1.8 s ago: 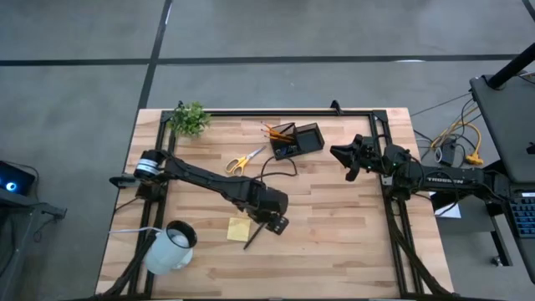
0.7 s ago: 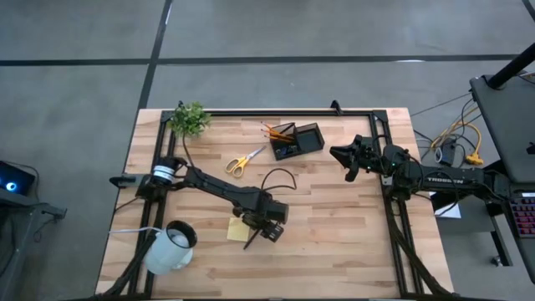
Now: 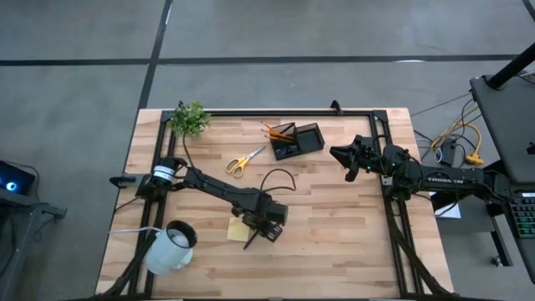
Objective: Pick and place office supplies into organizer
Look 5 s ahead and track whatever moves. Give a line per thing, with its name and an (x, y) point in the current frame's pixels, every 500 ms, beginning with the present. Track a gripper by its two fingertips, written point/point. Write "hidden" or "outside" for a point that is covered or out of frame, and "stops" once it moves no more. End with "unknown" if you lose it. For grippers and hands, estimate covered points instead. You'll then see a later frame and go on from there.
black pen: (254, 236) (253, 235) (252, 235) (254, 236) (258, 233) (267, 226) (276, 216) (286, 203) (294, 189) (299, 177) (304, 166)
robot's left gripper: (257, 229)/(263, 233) (257, 231)/(258, 231) (258, 231)/(259, 231) (261, 232)/(261, 233) (263, 230)/(264, 230) (273, 222)/(274, 222) (281, 214)/(281, 214) (290, 197)/(290, 197) (295, 186)/(296, 186) (303, 173)/(303, 173) (307, 161)/(307, 161)

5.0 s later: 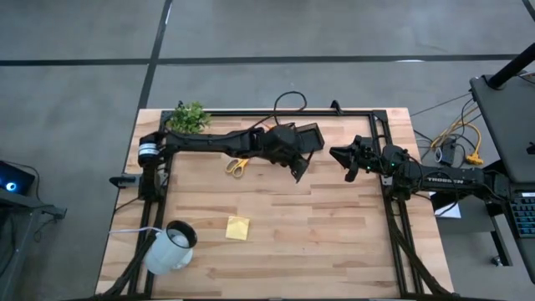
black pen: (304, 166) (306, 149) (304, 131) (297, 121) (292, 115) (291, 117) (288, 121) (286, 125) (285, 128) stops
robot's left gripper: (307, 161)/(307, 161) (307, 146)/(307, 147) (305, 129)/(305, 129) (298, 114)/(298, 114) (294, 109)/(294, 109) (293, 109)/(293, 109) (290, 115)/(291, 115) (289, 118)/(289, 118) (286, 122)/(286, 122) stops

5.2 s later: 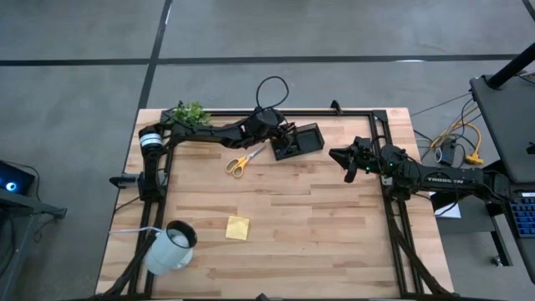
robot's left gripper: (284, 120)/(288, 123) (293, 121)/(296, 125) (296, 135)/(298, 139) (276, 155)/(278, 160) (256, 167)/(258, 171) (236, 180)/(239, 183) (229, 168)/(230, 173) (233, 167)/(232, 172) (230, 167)/(229, 172) (228, 170)/(226, 175) (233, 168)/(231, 172)

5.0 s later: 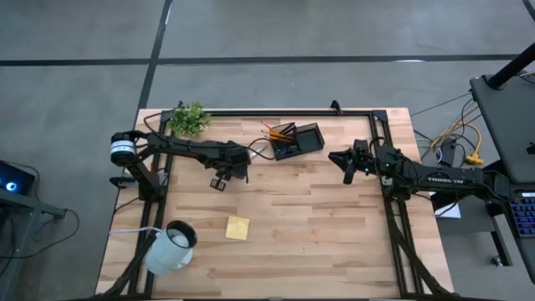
robot's left gripper: (233, 168)/(231, 172) (233, 171)/(231, 175) (231, 177)/(231, 177) (235, 172)/(235, 172) (235, 169)/(235, 169) (226, 165)/(226, 165) (226, 164)/(226, 164) (231, 168)/(232, 169) (227, 159)/(233, 163) (227, 160)/(234, 164) (230, 164)/(234, 166)

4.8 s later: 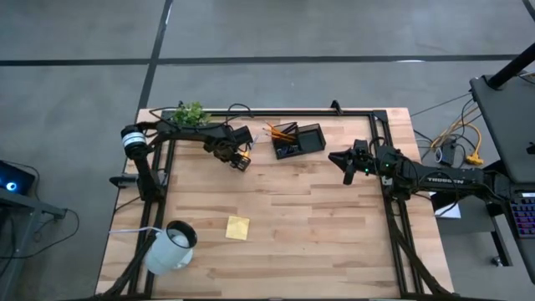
yellow-handled scissors: (245, 155) (247, 161) (242, 163) (242, 160) (254, 156) (264, 136) (265, 125) (266, 115) (265, 109) (267, 115) (271, 115)
robot's left gripper: (229, 162)/(235, 165) (233, 165)/(233, 165) (227, 165)/(227, 166) (226, 162)/(226, 162) (237, 157)/(237, 157) (245, 134)/(245, 134) (249, 109)/(249, 109) (251, 95)/(251, 95) (258, 89)/(258, 90) (264, 96)/(263, 96) (266, 96)/(266, 96)

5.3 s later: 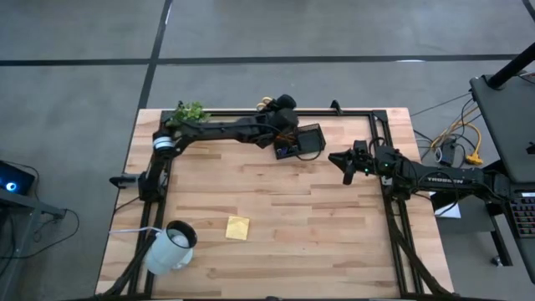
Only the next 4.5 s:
yellow-handled scissors: (273, 115) (275, 118) (277, 120) (279, 120) stops
robot's left gripper: (272, 99)/(272, 99) (276, 104)/(276, 104) (281, 109)/(280, 109) (282, 108)/(281, 109) (282, 108)/(281, 109) (281, 109)/(281, 109) (279, 108)/(279, 108) (276, 104)/(276, 104) (277, 111)/(277, 111) (281, 110)/(280, 111)

